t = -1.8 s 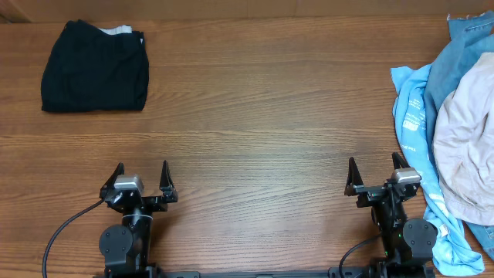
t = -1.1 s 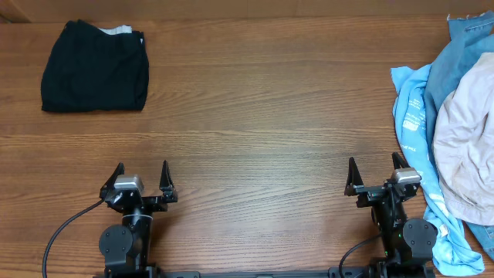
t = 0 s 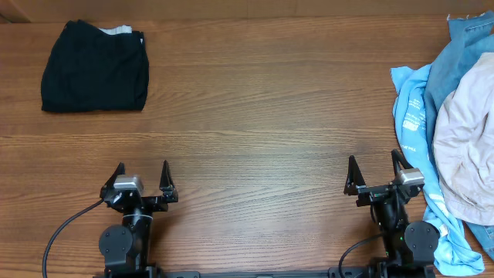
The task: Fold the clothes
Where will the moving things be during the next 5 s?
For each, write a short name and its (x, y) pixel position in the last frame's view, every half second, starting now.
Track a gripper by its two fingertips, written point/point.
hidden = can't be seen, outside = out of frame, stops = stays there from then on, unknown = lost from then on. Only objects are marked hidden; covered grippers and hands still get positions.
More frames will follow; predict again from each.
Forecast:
beige shorts: (468, 141) (468, 141) (468, 141) (468, 141) (468, 141) (468, 141) (468, 131) (416, 114) (287, 110) (249, 110) (272, 112)
robot's left gripper: (125, 165)/(165, 162) (116, 156)/(163, 158) (175, 97)/(217, 110) (215, 102)/(251, 118) (222, 97)/(257, 113) (222, 95)/(258, 111) (223, 94)/(258, 110) (209, 53)/(252, 72) (132, 47)/(187, 58) (132, 59)/(180, 68) (162, 88)/(206, 100)
robot's right gripper: (351, 156)/(392, 151) (364, 116)/(408, 112) (351, 74)/(390, 77) (456, 88)/(480, 125) outside (477, 170)/(486, 208) (470, 194)/(470, 194) (470, 61)/(470, 61) (334, 23)/(334, 23) (294, 46)/(295, 46) (327, 1)/(338, 4)

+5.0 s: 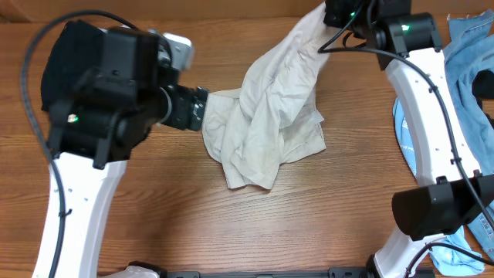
beige shorts: (272, 112) (279, 117) (277, 118) (275, 118) (274, 118) (272, 118) (272, 118) (270, 116) (267, 109) (265, 104) (265, 104)
robot's left gripper: (162, 88)/(206, 100) (235, 138)/(263, 160) (249, 144)/(254, 148) (246, 122)/(257, 131) (248, 143)/(262, 154) (253, 152)/(263, 161) (252, 155)/(260, 162) (248, 148)/(248, 148) (201, 77)/(201, 77) (197, 77)/(198, 77) (196, 80)/(196, 80)
robot's right gripper: (327, 1)/(338, 4) (340, 16)/(368, 25) (340, 17)/(369, 26) (340, 19)/(369, 27) (339, 21)/(369, 29) (339, 21)/(369, 29) (339, 21)/(369, 29) (340, 23)/(369, 30) (332, 30)/(360, 39) (316, 26)/(338, 34) (308, 32)/(316, 39)

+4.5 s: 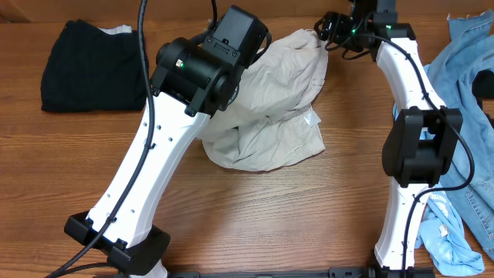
beige shorts: (265, 104) (265, 104) (266, 83) (277, 79) (279, 145) (285, 111) stops
robot's left gripper: (197, 78)/(197, 78) (196, 80)/(196, 80) (157, 49)/(157, 49) (99, 36)/(99, 36) (30, 125)/(31, 125) (153, 45)/(154, 45) (180, 40)/(180, 40) (146, 44)/(183, 43) (118, 44)/(162, 39) (161, 66)/(194, 67) (177, 78)/(202, 80)
robot's right gripper: (318, 27)/(339, 35) (308, 33)/(314, 38) (347, 20)/(348, 21) outside (472, 78)/(473, 78) (397, 22)/(397, 23) (350, 15)/(351, 15) outside/(350, 2) outside/(380, 9) (359, 7)/(398, 18) (359, 11)/(397, 23)

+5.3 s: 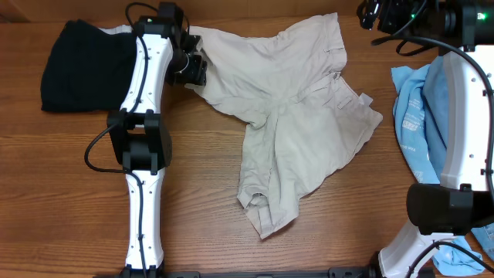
beige shorts: (286, 113) (281, 112) (278, 113) (278, 113) (278, 113) (278, 113) (276, 113) (273, 113) (269, 113) (263, 113) (257, 114)
robot's left gripper: (186, 81)/(206, 83) (191, 96)/(191, 96) (173, 112)/(199, 109) (140, 57)/(182, 51) (202, 74)/(248, 85) (234, 162)/(265, 183) (244, 181)/(269, 206) (250, 191)/(250, 191) (203, 157)/(203, 157) (144, 155)/(173, 143) (129, 141)/(166, 126)
robot's right gripper: (359, 11)/(397, 23) (359, 11)/(397, 23) (358, 11)/(397, 22) (367, 25)/(407, 37) (401, 60)/(452, 77) (400, 51)/(450, 68) (396, 48)/(445, 65) (397, 44)/(445, 61) (393, 39)/(441, 56) (393, 37)/(441, 54) (406, 45)/(452, 63)

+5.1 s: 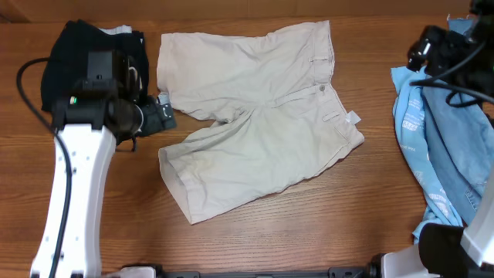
beige shorts: (255, 114) (255, 114) (255, 114) (255, 114) (255, 114) (255, 114) (255, 115) (253, 116) (273, 113) (296, 117) (301, 107)
robot's left gripper: (132, 131)/(172, 118) (185, 170)/(222, 167) (202, 212)/(234, 206) (189, 236)/(216, 223) (191, 214)/(211, 203) (195, 218)/(210, 211) (203, 214)/(203, 213) (200, 217)/(200, 217) (196, 182)/(196, 182) (185, 167)/(186, 166) (207, 105)/(207, 104)
robot's right gripper: (411, 53)/(458, 73) (381, 86)/(414, 106) (357, 118)/(379, 135) (354, 117)/(375, 134) (351, 117)/(371, 133) (347, 124)/(367, 140) (346, 135)/(364, 149) (347, 145)/(347, 145) (379, 152)/(380, 153) (401, 154)/(402, 155) (406, 117)/(407, 118)

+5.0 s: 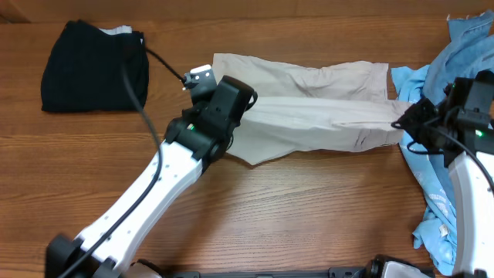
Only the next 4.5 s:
robot's left gripper: (207, 105)/(207, 104) (211, 65)/(213, 65) (197, 63)/(234, 53) (199, 62)/(240, 62) (147, 62)/(185, 49) (149, 63)/(187, 50) (148, 64)/(186, 52) (181, 83)/(217, 91) (196, 80)/(222, 97) (212, 77)/(229, 90)
robot's right gripper: (406, 117)/(407, 118) (395, 89)/(396, 89) (377, 64)/(402, 85) (350, 81)/(365, 87) (317, 102)/(318, 102) (304, 106)/(304, 106) (309, 50)/(309, 49) (312, 56)/(343, 61) (313, 62)/(345, 68) (328, 45)/(364, 49)

